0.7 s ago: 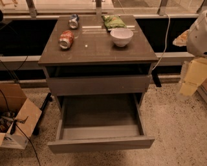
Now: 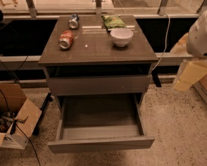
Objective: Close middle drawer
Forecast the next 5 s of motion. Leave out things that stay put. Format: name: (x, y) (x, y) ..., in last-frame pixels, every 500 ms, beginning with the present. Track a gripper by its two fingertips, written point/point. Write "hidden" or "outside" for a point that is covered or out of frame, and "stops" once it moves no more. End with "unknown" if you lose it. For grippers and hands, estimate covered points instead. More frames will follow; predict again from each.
robot gripper: (171, 52)/(175, 91) (170, 75)/(172, 99) (169, 99)/(170, 107) (166, 104)/(167, 111) (161, 113)/(163, 119) (156, 122)/(158, 127) (153, 126)/(155, 130) (147, 130)/(149, 135) (141, 137)/(143, 141) (135, 142)/(137, 146) (131, 143)/(133, 147)

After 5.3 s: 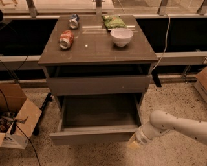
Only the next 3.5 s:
gray wooden drawer: (100, 116) (100, 111) (100, 98) (100, 96) stops
robot gripper: (128, 144)/(130, 148) (121, 135)/(123, 139) (115, 126)/(117, 130) (115, 126)/(117, 130) (113, 120)/(115, 124) (113, 114)/(114, 119) (113, 112)/(113, 118) (114, 110)/(112, 117)

